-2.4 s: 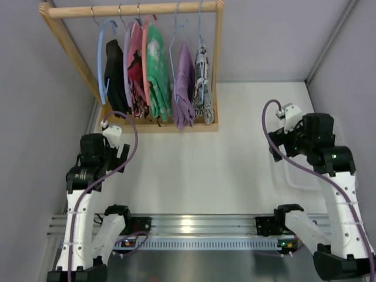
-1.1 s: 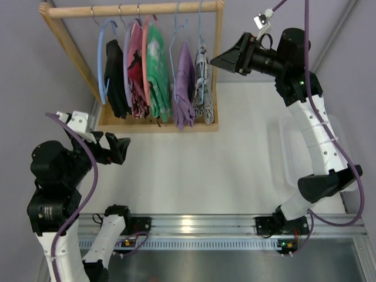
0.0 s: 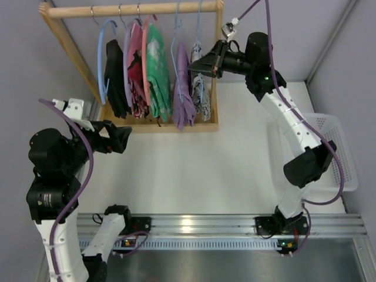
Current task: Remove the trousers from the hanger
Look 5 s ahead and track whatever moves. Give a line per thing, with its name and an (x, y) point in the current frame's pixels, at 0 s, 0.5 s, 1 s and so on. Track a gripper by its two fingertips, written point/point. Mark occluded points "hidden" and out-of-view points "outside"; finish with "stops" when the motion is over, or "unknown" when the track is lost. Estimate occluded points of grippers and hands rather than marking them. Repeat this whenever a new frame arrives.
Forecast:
black-and-white printed trousers: (200, 84) (203, 81) (207, 85) (213, 105) (221, 113) (226, 111) (226, 107) (230, 100) (232, 112) (233, 112) (238, 107)
light blue wire hanger: (200, 54) (206, 55) (214, 65) (226, 90) (236, 105) (240, 105) (241, 103) (242, 100) (242, 108) (244, 107) (245, 104)
robot's left gripper: (105, 121)/(131, 128) (106, 117)/(131, 123) (112, 97)/(135, 106) (142, 87)/(154, 88) (204, 87)/(213, 90) (237, 97)/(243, 96) (246, 99)/(250, 97) (250, 98)/(250, 98) (250, 106)/(250, 105) (252, 100)/(252, 100) (252, 99)/(253, 99)
robot's right gripper: (189, 67)/(189, 67) (193, 54)/(193, 54) (204, 79)/(204, 79) (219, 111)/(219, 111) (228, 122)/(228, 122) (231, 121)/(231, 121) (229, 120)/(229, 120) (226, 117)/(231, 113) (246, 127)/(265, 115) (245, 139)/(266, 129) (237, 139)/(255, 127)

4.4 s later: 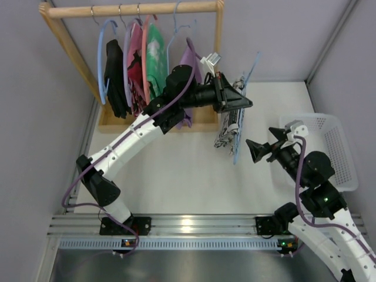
black-and-white printed trousers: (231, 115) (238, 106) (236, 108) (237, 113) (236, 106) (233, 103) (232, 102) (235, 100) (238, 100) (241, 99) (243, 100)
light blue wire hanger: (243, 108) (245, 103) (244, 105) (244, 106) (244, 103) (243, 102) (243, 99) (244, 96) (239, 95) (233, 94) (231, 94)
robot's left gripper: (251, 103)/(251, 103) (252, 98)/(252, 98) (253, 100)/(253, 99) (253, 102)/(253, 102) (252, 100)/(253, 100) (252, 98)/(252, 98) (252, 97)/(252, 96) (252, 94)/(252, 94) (243, 89)/(243, 89) (235, 88)/(235, 88) (231, 88)/(231, 88)
robot's right gripper: (246, 138)/(267, 128) (239, 143)/(259, 131) (235, 134)/(252, 122) (238, 127)/(254, 116) (239, 121)/(252, 113) (235, 118)/(253, 109) (233, 113)/(254, 105) (240, 107)/(242, 107) (245, 104)/(246, 103) (249, 101)/(250, 101) (253, 95)/(254, 94)

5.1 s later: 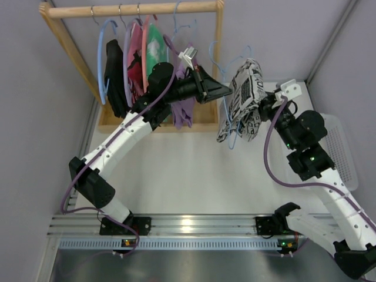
black-and-white printed trousers: (244, 100) (254, 87) (287, 84) (345, 129) (339, 155) (325, 155) (307, 150) stops
light blue wire hanger: (231, 94) (227, 104) (223, 114) (222, 115) (221, 117) (216, 114) (212, 110) (210, 105) (211, 98) (209, 98) (200, 101)
robot's left gripper: (231, 91)/(231, 90) (228, 104)/(228, 104) (223, 114)/(223, 114) (220, 118)/(220, 118) (219, 125)/(219, 126) (216, 124)/(216, 125) (209, 124)/(209, 124) (209, 116)/(209, 116) (212, 105)/(212, 105) (212, 104)/(212, 104) (199, 113)/(199, 113)
robot's right gripper: (256, 90)/(257, 90) (270, 73)/(271, 73) (307, 72)/(308, 72) (370, 111)/(371, 112) (360, 137)/(361, 137) (326, 138)/(327, 138) (306, 132)/(311, 131) (299, 117)/(325, 114) (277, 111)/(294, 106) (216, 126)/(226, 120) (219, 125)/(229, 117)

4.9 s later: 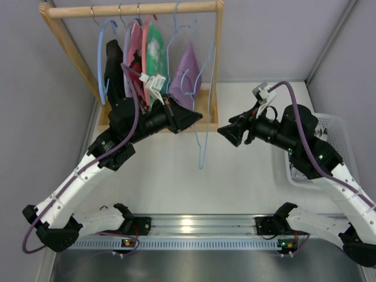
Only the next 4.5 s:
light blue wire hanger: (201, 102) (197, 94) (199, 89) (201, 86) (204, 82) (211, 71) (209, 55) (212, 51) (213, 51) (215, 51)
robot's left gripper: (201, 114)/(201, 114) (199, 100)/(200, 100) (201, 95)/(201, 95) (201, 95)/(202, 95) (182, 93)/(201, 94) (159, 84)/(180, 88) (131, 91)/(154, 95) (137, 96)/(160, 101) (144, 105)/(165, 116) (134, 130)/(154, 145)
robot's right gripper: (218, 128)/(228, 120) (206, 124)/(216, 115) (196, 125)/(204, 116) (197, 118)/(197, 118) (200, 109)/(200, 109) (206, 96)/(206, 96) (204, 71)/(204, 71) (209, 72)/(209, 72) (205, 88)/(219, 87) (234, 106)/(255, 98)

